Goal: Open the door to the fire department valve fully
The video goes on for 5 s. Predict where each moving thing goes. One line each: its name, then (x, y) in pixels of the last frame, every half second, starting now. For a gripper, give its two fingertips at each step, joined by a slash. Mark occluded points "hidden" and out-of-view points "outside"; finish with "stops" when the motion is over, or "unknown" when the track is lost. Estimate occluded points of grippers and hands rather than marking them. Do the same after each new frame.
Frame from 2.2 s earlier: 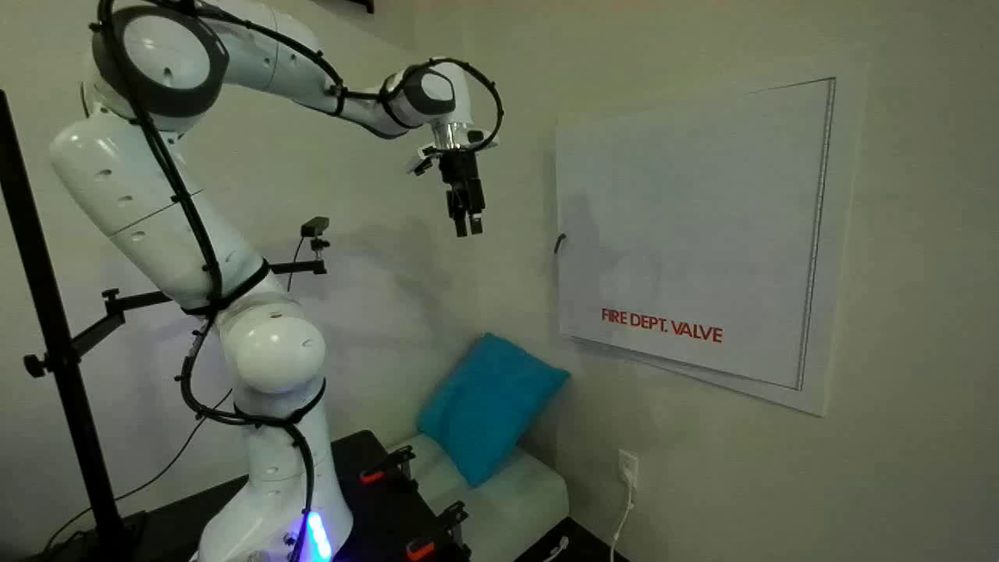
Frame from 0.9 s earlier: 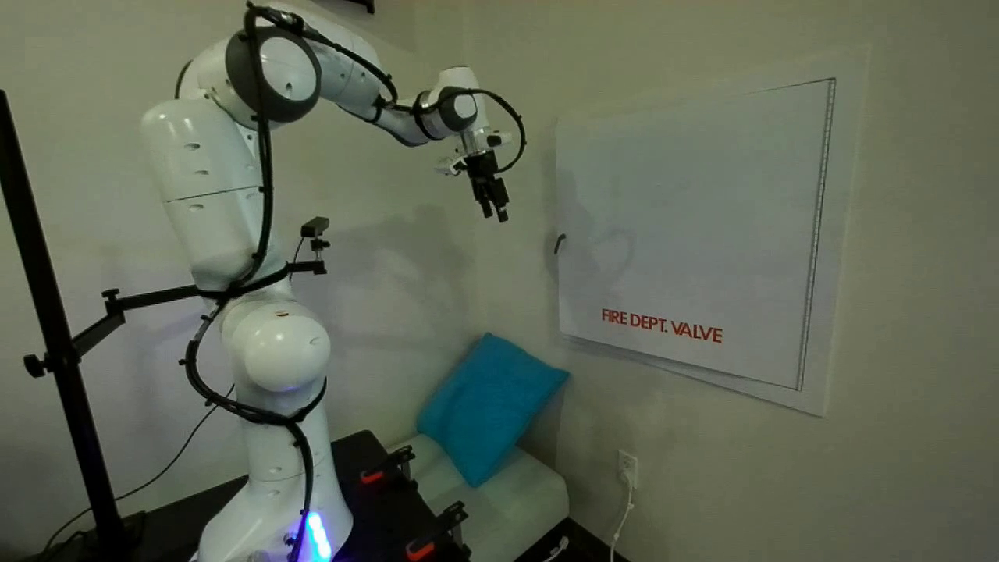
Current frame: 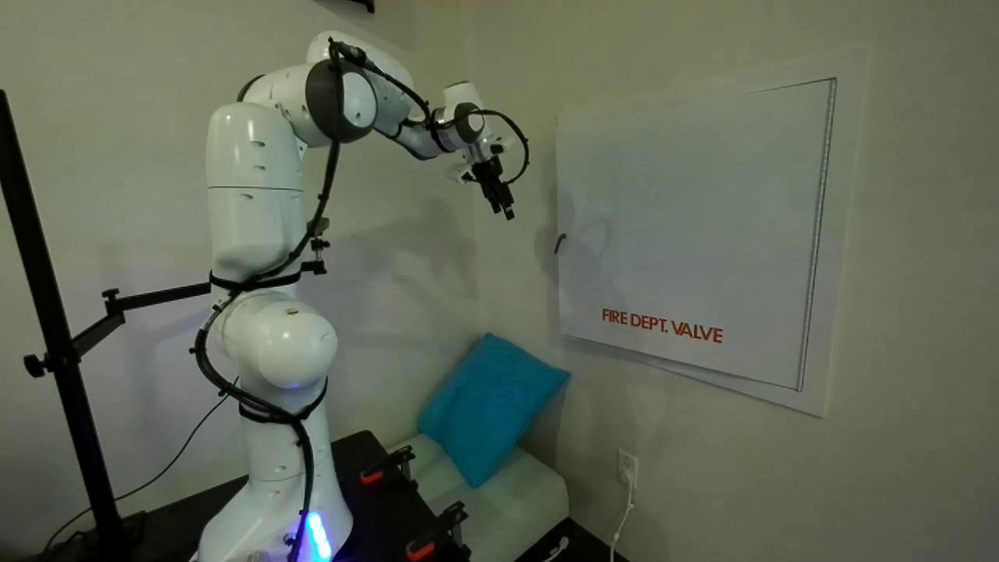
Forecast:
gripper: (511, 218)/(499, 211) (532, 226)/(518, 219) (550, 234)/(536, 226) (557, 236)/(543, 227) (560, 239)/(549, 231) (564, 240)/(558, 236) (564, 239)/(560, 236) (564, 237)/(561, 236) (562, 238)/(560, 236) stops

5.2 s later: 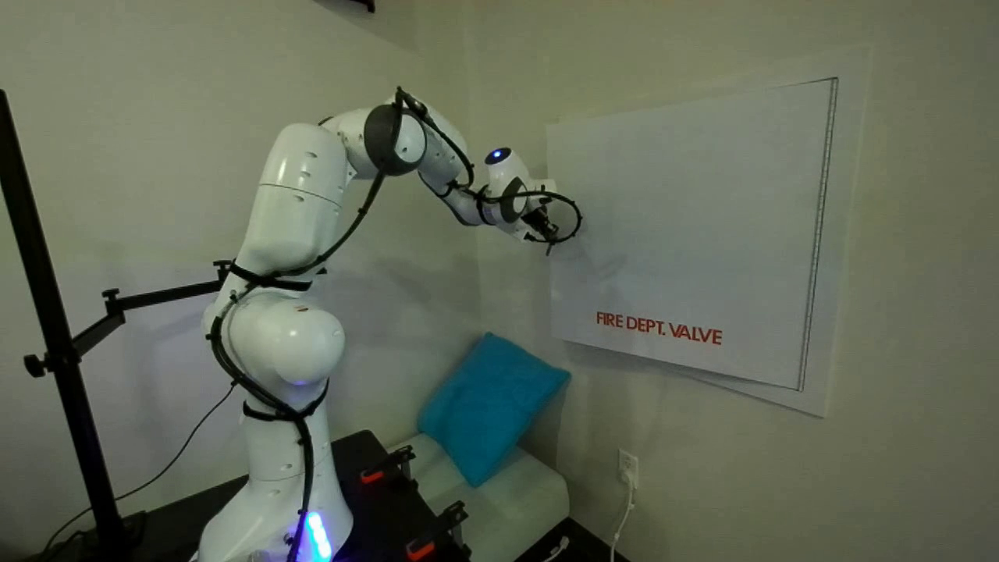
white fire department valve door: (682, 233) (678, 234) (673, 236) (669, 236) (666, 237) stops
gripper: (554, 240)/(551, 239) (545, 243)/(542, 241) (536, 246)/(533, 244) (528, 250)/(526, 248) (523, 254)/(520, 251) (522, 254)/(519, 251) (520, 256)/(517, 254) (516, 260)/(513, 258) (518, 263)/(515, 260) (546, 302)/(535, 289) (503, 306)/(487, 292)

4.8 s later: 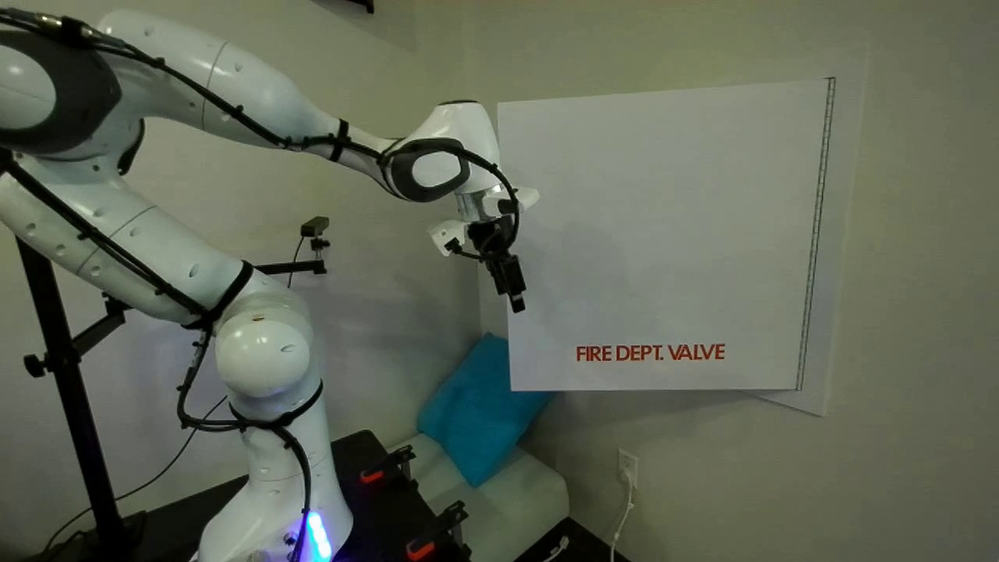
gripper: (521, 310)/(506, 293) (483, 289)/(468, 279) (468, 260)/(455, 258) (492, 239)/(483, 249) (501, 236)/(495, 250) (505, 231)/(500, 247) (509, 226)/(509, 234) (522, 232)/(522, 232) (519, 238)/(519, 238) (514, 245)/(514, 245) (530, 256)/(530, 257)

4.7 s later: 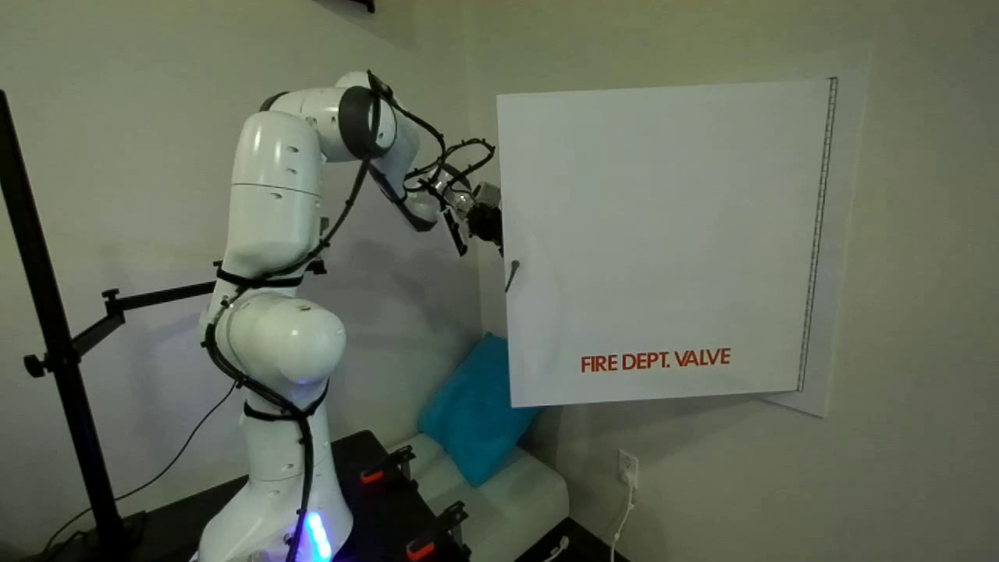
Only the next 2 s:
white fire department valve door: (659, 244) (660, 246) (671, 252) (702, 259) (716, 261)
gripper: (520, 248)/(520, 249) (551, 275)/(551, 275) (608, 312)/(608, 312) (641, 340)/(641, 341) (629, 321)/(629, 322)

